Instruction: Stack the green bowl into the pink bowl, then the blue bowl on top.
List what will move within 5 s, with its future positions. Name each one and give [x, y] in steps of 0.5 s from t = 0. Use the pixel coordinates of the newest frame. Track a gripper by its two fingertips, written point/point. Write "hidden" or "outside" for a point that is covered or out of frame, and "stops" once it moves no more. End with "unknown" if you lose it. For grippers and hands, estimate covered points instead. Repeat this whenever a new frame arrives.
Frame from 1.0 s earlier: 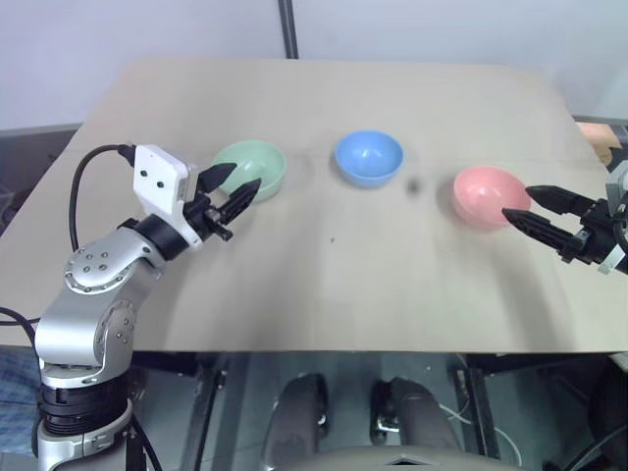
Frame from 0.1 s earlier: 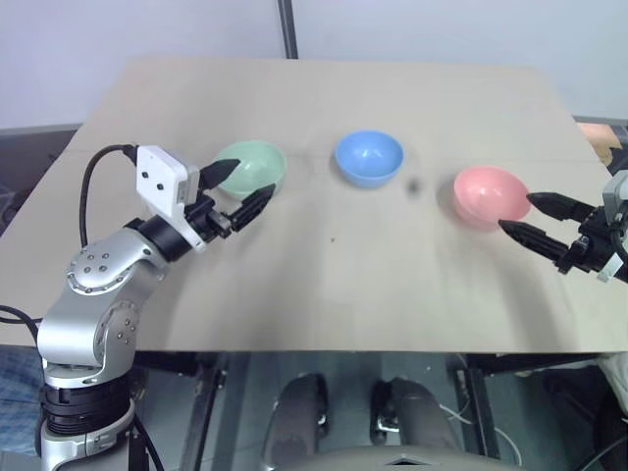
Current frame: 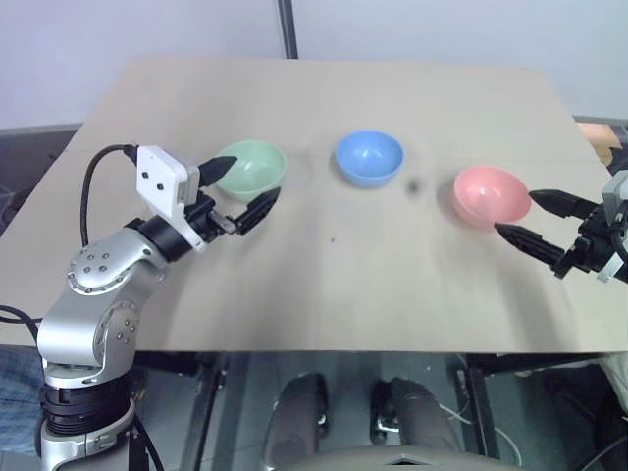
pink bowl: [491, 197] [490, 197] [489, 196] [466, 199] [384, 224] [368, 232] stops
green bowl: [248, 171] [248, 171] [248, 171] [247, 171] [243, 172] [242, 172] [242, 172] [248, 171] [248, 171] [287, 168] [336, 164]
left gripper: [237, 157]/[281, 187] [250, 165]/[288, 200] [262, 173]/[296, 212] [266, 179]/[297, 219] [270, 177]/[300, 218] [271, 176]/[302, 218] [269, 176]/[300, 217] [254, 167]/[286, 206] [234, 163]/[261, 200] [280, 173]/[299, 203] [329, 186]/[340, 206]
right gripper: [528, 193]/[494, 225] [505, 198]/[476, 227] [482, 203]/[459, 229] [456, 214]/[443, 226] [392, 240]/[384, 253] [384, 237]/[376, 260] [394, 219]/[387, 259] [503, 178]/[475, 215] [536, 173]/[513, 218] [532, 173]/[511, 221] [527, 175]/[506, 224]

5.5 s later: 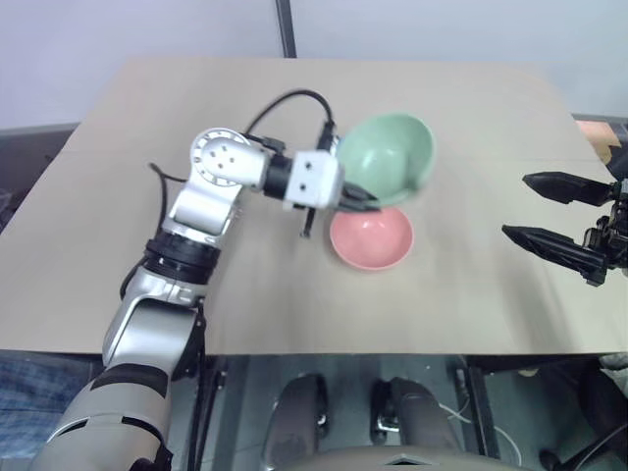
green bowl: [385, 160] [381, 213] [376, 231] [372, 228] [370, 228] [369, 228] [365, 230] [361, 235] [359, 235] [361, 234] [363, 232]
blue bowl: hidden [368, 158] [368, 158] [367, 158] [366, 158] [364, 158] [360, 157] [357, 158] [359, 139] [363, 172] [368, 216]
left gripper: [378, 199]/[382, 208] [366, 251]/[364, 259] [373, 242]/[361, 262] [325, 216]/[321, 238] [263, 187]/[268, 209] [231, 176]/[242, 197] [217, 175]/[230, 193] [213, 178]/[226, 196] [213, 176]/[226, 194] [224, 168]/[234, 188] [238, 160]/[244, 182]
right gripper: [522, 178]/[501, 228] [522, 182]/[500, 230] [524, 179]/[502, 228] [494, 170]/[473, 217] [457, 160]/[437, 203] [415, 153]/[395, 187] [373, 160]/[357, 184] [371, 171]/[363, 184] [371, 158]/[365, 169] [370, 186]/[369, 205] [370, 225]/[374, 252]

